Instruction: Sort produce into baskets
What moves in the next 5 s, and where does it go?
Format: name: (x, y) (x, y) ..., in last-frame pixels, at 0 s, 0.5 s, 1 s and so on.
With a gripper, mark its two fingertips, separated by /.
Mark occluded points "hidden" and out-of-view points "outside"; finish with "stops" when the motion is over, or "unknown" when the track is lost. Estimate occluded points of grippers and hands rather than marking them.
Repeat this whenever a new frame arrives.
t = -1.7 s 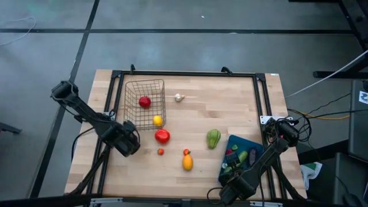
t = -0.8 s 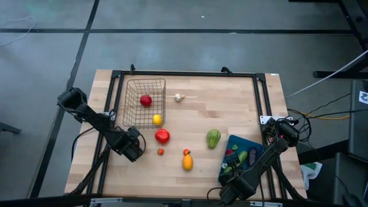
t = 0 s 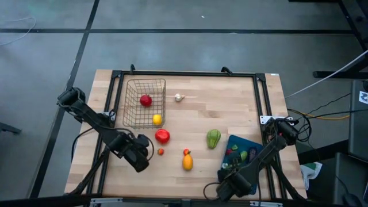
round dark purple eggplant: hidden (163, 160) (166, 158) (168, 156) (169, 157) (170, 158) (171, 164) stops
robot's left gripper: (139, 150)/(144, 159) (160, 157)/(162, 167) (171, 154)/(172, 164) (171, 153)/(172, 164) (171, 153)/(172, 164) (172, 155)/(173, 166) (174, 161)/(172, 172) stops
robot's right gripper: (238, 176)/(235, 163) (213, 161)/(211, 151) (204, 158)/(203, 149) (203, 158)/(201, 149) (198, 165)/(196, 147) (181, 166)/(177, 150) (180, 170)/(172, 158) (180, 169)/(170, 159) (177, 167)/(167, 158) stops

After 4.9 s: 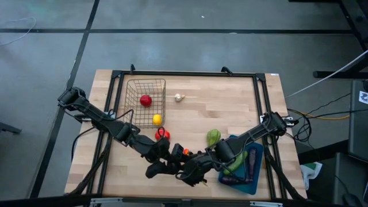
round dark purple eggplant: (172, 165) hidden hidden hidden hidden hidden (242, 171) stops
robot's left gripper: (176, 162)/(175, 172) (177, 159)/(176, 170) (178, 153)/(177, 165) (176, 152)/(175, 163) (175, 152)/(174, 164) (176, 152)/(174, 164) (172, 152)/(170, 164) (160, 151)/(160, 163) (155, 148)/(158, 159) (157, 147)/(160, 158) (160, 148)/(164, 158)
robot's right gripper: (177, 167)/(169, 160) (178, 167)/(170, 160) (184, 164)/(176, 156) (201, 162)/(196, 152) (221, 171)/(218, 159) (241, 179)/(239, 167) (242, 182)/(239, 171) (242, 184)/(239, 169) stops

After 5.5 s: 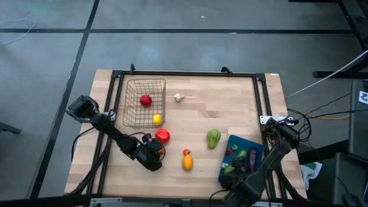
small red strawberry: (160, 151) (158, 139) (155, 127) (153, 120) hidden hidden hidden hidden hidden hidden hidden
robot's left gripper: (161, 149)/(163, 154) (162, 155)/(163, 159) (162, 139)/(162, 143) (149, 111)/(150, 114) (145, 108)/(147, 112) (145, 108)/(149, 114) (145, 108)/(149, 114) (147, 107)/(151, 113) stops
robot's right gripper: (239, 183)/(236, 166) (231, 176)/(228, 160) (219, 165)/(215, 149) (200, 165)/(196, 149) (186, 163)/(183, 147) (188, 165)/(182, 149) (190, 164)/(180, 151) (192, 165)/(180, 155) (193, 165)/(180, 158) (192, 165)/(183, 160) (189, 163)/(183, 159)

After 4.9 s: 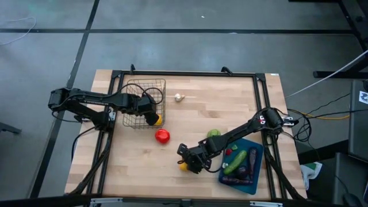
orange mango: (185, 164) (169, 150) (156, 127) (155, 120) (154, 112) (154, 111) (153, 112) (150, 110) stops
robot's left gripper: (148, 108)/(153, 112) (153, 104)/(158, 109) (152, 92)/(157, 98) (140, 89)/(144, 95) (142, 96)/(146, 102) (144, 97)/(147, 104) (144, 97)/(148, 103) (144, 98)/(148, 104) (152, 112)/(153, 119) (156, 135)/(158, 141) (154, 139)/(158, 144)
robot's right gripper: (190, 163)/(183, 160) (177, 153)/(171, 148) (162, 129)/(158, 122) (159, 119)/(156, 111) (159, 114)/(156, 104) (158, 115)/(156, 106) (158, 115)/(156, 105) (158, 111)/(156, 96) (168, 102)/(165, 86) (187, 102)/(183, 85) (197, 102)/(195, 86)

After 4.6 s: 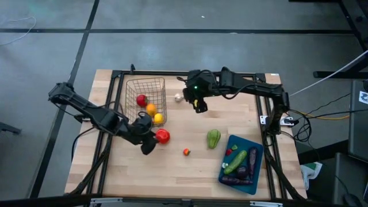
robot's left gripper: (156, 136)/(159, 141) (152, 138)/(157, 143) (153, 138)/(158, 142) (153, 138)/(158, 142) (152, 135)/(160, 141) (152, 139)/(162, 147) (154, 141)/(166, 146) (155, 138)/(168, 141) (156, 135)/(169, 138) stops
robot's right gripper: (189, 101)/(186, 85) (198, 104)/(195, 87) (205, 116)/(201, 100) (210, 131)/(208, 115) (205, 138)/(203, 122) stops

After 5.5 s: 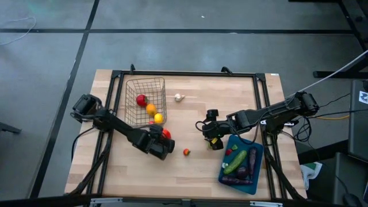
red tomato: (163, 136) (160, 125) (152, 112) (142, 104) (140, 106) (139, 106) stops
robot's left gripper: (160, 138)/(169, 142) (159, 136)/(167, 139) (149, 112)/(158, 115) (138, 108)/(148, 111) (137, 114)/(146, 117) stops
robot's right gripper: (205, 139)/(203, 123) (205, 139)/(203, 123) (203, 139)/(201, 123) (203, 139)/(201, 123) (203, 139)/(201, 123) (203, 139)/(201, 123) (199, 140)/(199, 124) (192, 152)/(192, 136) (187, 158)/(185, 144) (186, 159)/(185, 146) (185, 155)/(185, 148)

